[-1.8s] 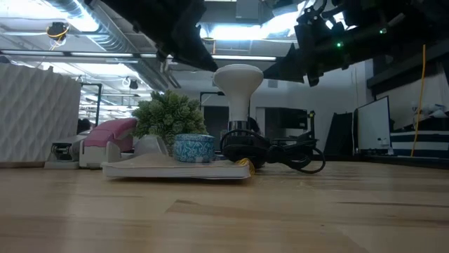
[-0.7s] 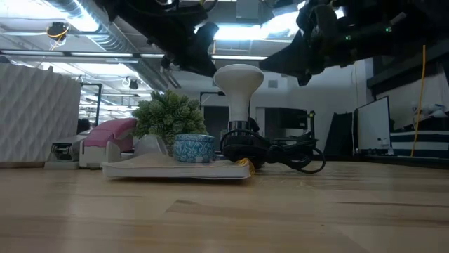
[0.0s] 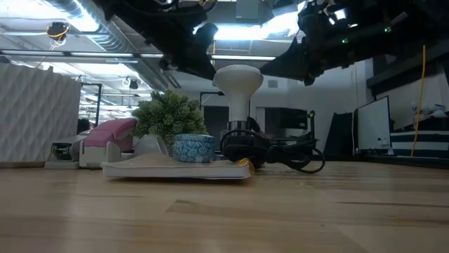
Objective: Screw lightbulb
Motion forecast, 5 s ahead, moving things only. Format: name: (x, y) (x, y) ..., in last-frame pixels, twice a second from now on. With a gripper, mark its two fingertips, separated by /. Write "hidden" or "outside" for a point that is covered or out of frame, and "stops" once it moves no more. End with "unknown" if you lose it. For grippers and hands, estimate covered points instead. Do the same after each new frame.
beige notebook: (177, 167) (178, 167) (178, 167) (178, 167) (178, 167) (182, 167) (194, 168) stops
robot's left gripper: (220, 76)/(220, 76) (224, 70)/(224, 70) (220, 67)/(220, 67) (219, 64)/(220, 64) (224, 73)/(224, 73) (225, 73)/(225, 73) (227, 68)/(227, 68) (228, 65)/(228, 65) (235, 50)/(235, 50) (229, 54)/(229, 54) (223, 75)/(223, 75)
robot's right gripper: (260, 75)/(260, 75) (265, 84)/(265, 84) (264, 82)/(264, 83) (263, 52)/(263, 53) (259, 70)/(259, 70) (259, 76)/(259, 76) (264, 88)/(264, 88) (264, 89)/(264, 89) (265, 76)/(265, 76) (267, 69)/(267, 70) (267, 67)/(267, 67)

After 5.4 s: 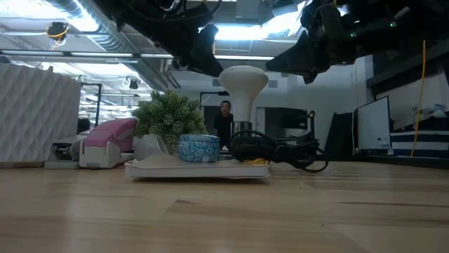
beige notebook: (197, 168) (197, 168) (197, 168) (204, 168) (208, 168) stops
robot's left gripper: (226, 76)/(226, 76) (226, 75)/(226, 75) (227, 73)/(227, 73) (230, 66)/(230, 66) (230, 63)/(230, 63) (228, 63)/(228, 63) (228, 62)/(228, 62) (226, 62)/(226, 62) (224, 59)/(224, 59) (221, 78)/(221, 78) (222, 82)/(222, 82)
robot's right gripper: (267, 67)/(267, 67) (267, 67)/(267, 67) (267, 72)/(267, 72) (266, 82)/(266, 82) (266, 82)/(267, 82) (264, 74)/(264, 74) (264, 74)/(264, 74) (264, 72)/(264, 73) (264, 42)/(264, 43) (263, 53)/(263, 54) (260, 69)/(260, 69)

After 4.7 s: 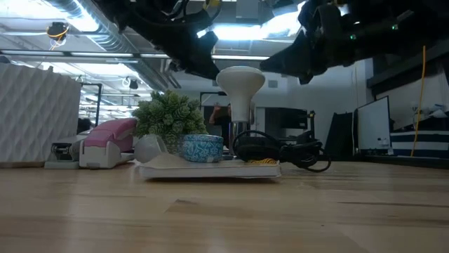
robot's left gripper: (223, 79)/(223, 79) (223, 80)/(223, 80) (223, 79)/(223, 79) (222, 79)/(222, 79) (223, 77)/(223, 77) (224, 71)/(224, 71) (219, 44)/(219, 44) (215, 59)/(215, 59) (219, 68)/(219, 68) (220, 75)/(220, 75) (223, 73)/(223, 73)
robot's right gripper: (261, 66)/(261, 66) (261, 72)/(261, 72) (263, 76)/(263, 76) (268, 81)/(268, 81) (268, 82)/(268, 82) (272, 72)/(272, 72) (272, 50)/(272, 50) (264, 60)/(264, 60) (263, 63)/(263, 63) (264, 69)/(264, 69) (267, 78)/(268, 78)

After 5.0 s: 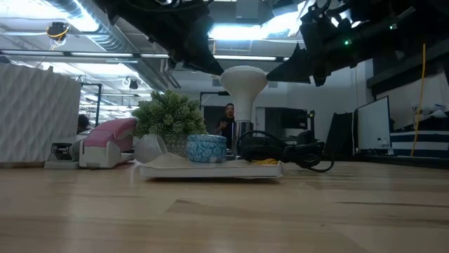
robot's left gripper: (223, 73)/(223, 73) (225, 68)/(225, 68) (230, 59)/(230, 59) (235, 48)/(235, 48) (227, 64)/(227, 64) (222, 75)/(222, 75) (224, 74)/(224, 74) (226, 68)/(226, 68) (228, 66)/(228, 66) (228, 66)/(228, 66) (230, 60)/(230, 60)
robot's right gripper: (267, 78)/(268, 78) (269, 81)/(269, 81) (269, 81)/(270, 81) (276, 42)/(276, 42) (268, 58)/(268, 59) (267, 80)/(267, 80) (265, 80)/(265, 80) (268, 82)/(268, 82) stops

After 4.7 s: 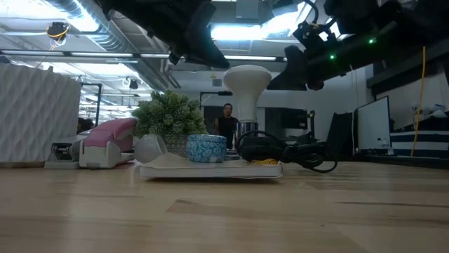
white lightbulb: (247, 92) (247, 92) (247, 92) (247, 92) (250, 92) (254, 89) (253, 89) (241, 107) (229, 126) (219, 141) (220, 142)
robot's left gripper: (228, 65)/(228, 65) (236, 44)/(236, 44) (231, 54)/(231, 54) (225, 76)/(225, 76) (228, 86)/(228, 86) (232, 83)/(232, 83) (233, 79)/(233, 79) (234, 77)/(234, 77) (232, 81)/(232, 81) (227, 84)/(227, 84) (220, 80)/(220, 80)
robot's right gripper: (267, 86)/(267, 86) (271, 68)/(271, 68) (276, 44)/(276, 45) (269, 73)/(269, 74) (268, 80)/(268, 80) (273, 86)/(273, 86) (271, 88)/(271, 88) (268, 80)/(269, 81) (265, 84)/(265, 84) stops

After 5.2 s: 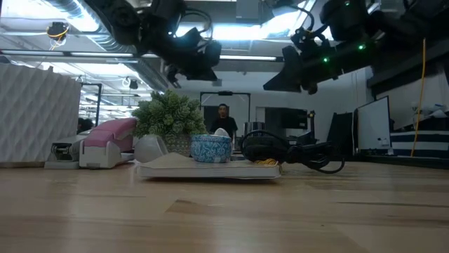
robot's left gripper: (218, 79)/(218, 79) (217, 83)/(217, 83) (231, 94)/(231, 94) (218, 45)/(218, 45) (185, 34)/(185, 34) (178, 32)/(178, 32) (149, 6)/(149, 6) (149, 46)/(149, 46) (143, 64)/(143, 64) (144, 68)/(144, 68) (141, 80)/(141, 80)
robot's right gripper: (264, 86)/(265, 87) (257, 79)/(257, 79) (262, 79)/(262, 79) (283, 46)/(283, 47) (308, 32)/(308, 32) (316, 23)/(316, 24) (349, 16)/(349, 16) (343, 50)/(343, 50) (342, 58)/(342, 58) (346, 46)/(345, 47) (347, 74)/(347, 74)

